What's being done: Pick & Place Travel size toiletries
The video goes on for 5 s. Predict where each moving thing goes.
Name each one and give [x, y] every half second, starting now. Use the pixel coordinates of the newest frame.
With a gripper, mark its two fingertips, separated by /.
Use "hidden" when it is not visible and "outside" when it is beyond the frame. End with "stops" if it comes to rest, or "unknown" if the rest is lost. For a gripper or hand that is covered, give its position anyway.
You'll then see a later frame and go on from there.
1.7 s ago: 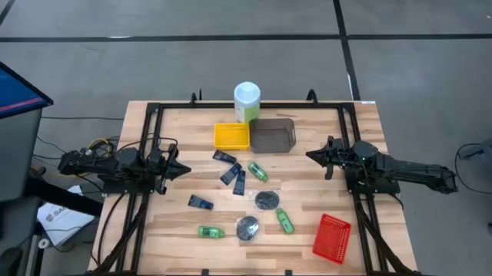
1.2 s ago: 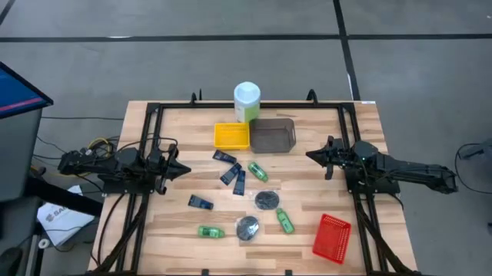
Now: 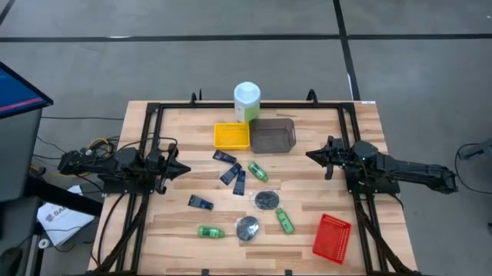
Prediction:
small green bottle: [284, 221] [284, 221] [284, 221] [284, 221] [284, 221] [286, 221] [286, 220] [284, 219] [284, 219] [288, 217] [283, 208]
robot's right gripper: [305, 153]/[305, 153] [311, 144]/[311, 143] [292, 153]/[293, 150] [287, 195]/[292, 188] [280, 222]/[290, 211] [277, 224]/[286, 214] [277, 221]/[282, 213] [271, 218]/[277, 207] [273, 217]/[279, 207] [276, 213]/[278, 210] [274, 203]/[276, 200]

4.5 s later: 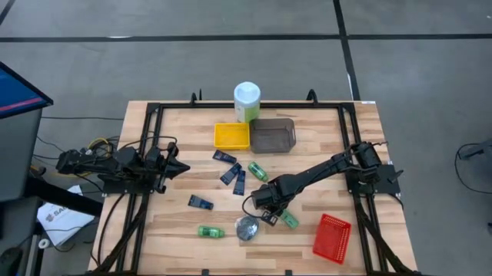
small green bottle: [288, 217] [283, 208] [295, 211] [317, 222] hidden hidden hidden hidden hidden hidden [334, 235]
robot's right gripper: [276, 213]/[278, 210] [274, 203]/[276, 200] [283, 195]/[285, 191] [309, 216]/[310, 212] [323, 221]/[324, 217] [324, 224]/[325, 220] [327, 226]/[328, 222] [327, 227]/[328, 222] [327, 226]/[328, 221] [327, 227]/[328, 219] [297, 190]/[303, 180]

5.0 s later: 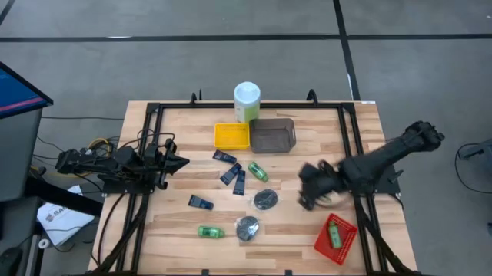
small green bottle: [258, 171] hidden hidden hidden [268, 174] [291, 191] [329, 223] [335, 235] [333, 235] [327, 236] [321, 237]
robot's right gripper: [297, 190]/[303, 180] [269, 182]/[274, 172] [262, 184]/[268, 174] [264, 181]/[267, 176] [267, 176]/[268, 173] [311, 199]/[312, 195] [345, 228]/[345, 222] [351, 228]/[348, 223] [349, 228]/[345, 224] [339, 232]/[335, 229] [333, 231]/[329, 228]

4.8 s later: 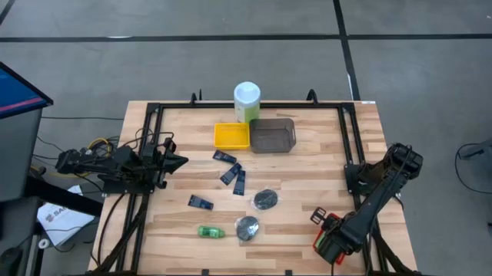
robot's left gripper: [189, 160]/[188, 160] [189, 160]/[188, 160] [189, 160]/[188, 160] [189, 160]/[188, 160] [189, 159]/[188, 159] [188, 159]/[188, 159] [185, 156]/[185, 156] [205, 186]/[205, 186] [215, 224]/[215, 224] [217, 221]/[217, 221] [220, 229]/[220, 230]
robot's right gripper: [335, 230]/[330, 226] [333, 227]/[329, 224] [326, 227]/[322, 224] [326, 227]/[321, 223] [329, 231]/[322, 221] [323, 231]/[318, 219] [288, 210]/[288, 199] [298, 214]/[298, 209] [305, 223]/[305, 222] [316, 227]/[315, 226] [320, 226]/[319, 224]

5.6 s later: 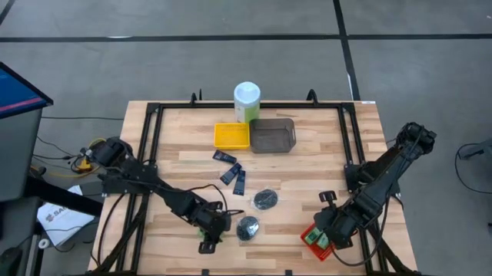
small green bottle: [211, 233] [211, 233] [210, 232] [216, 224] [242, 208] [262, 191] [268, 180] stops
robot's left gripper: [223, 229]/[221, 241] [222, 229]/[222, 239] [221, 231]/[221, 235] [228, 221]/[228, 226] [254, 198]/[255, 202] [271, 180]/[272, 185] [273, 164]/[273, 169] [272, 166]/[271, 172] stops
robot's right gripper: [323, 226]/[322, 222] [323, 228]/[322, 224] [324, 227]/[323, 224] [334, 224]/[334, 221] [344, 227]/[344, 224] [325, 214]/[325, 210] [305, 185]/[306, 173] [279, 187]/[278, 170] [268, 189]/[266, 168] stops

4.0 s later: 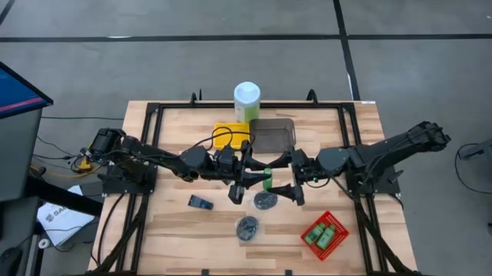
small green bottle: [268, 179] [268, 179] [268, 178] [268, 177] [268, 176] [268, 176] [290, 190] [314, 210] [325, 234] stops
robot's left gripper: [272, 168]/[271, 173] [272, 167]/[271, 173] [272, 167]/[271, 173] [272, 165]/[271, 171] [272, 165]/[271, 171] [272, 164]/[272, 171] [265, 164]/[262, 179] [235, 154]/[231, 169] [234, 159]/[231, 172] [234, 160]/[231, 172] [220, 148]/[216, 161]
robot's right gripper: [268, 189]/[266, 168] [269, 189]/[265, 172] [268, 186]/[264, 171] [265, 186]/[261, 171] [263, 185]/[260, 172] [263, 184]/[261, 176] [277, 185]/[274, 177] [319, 220]/[316, 212] [330, 236]/[327, 227] stops

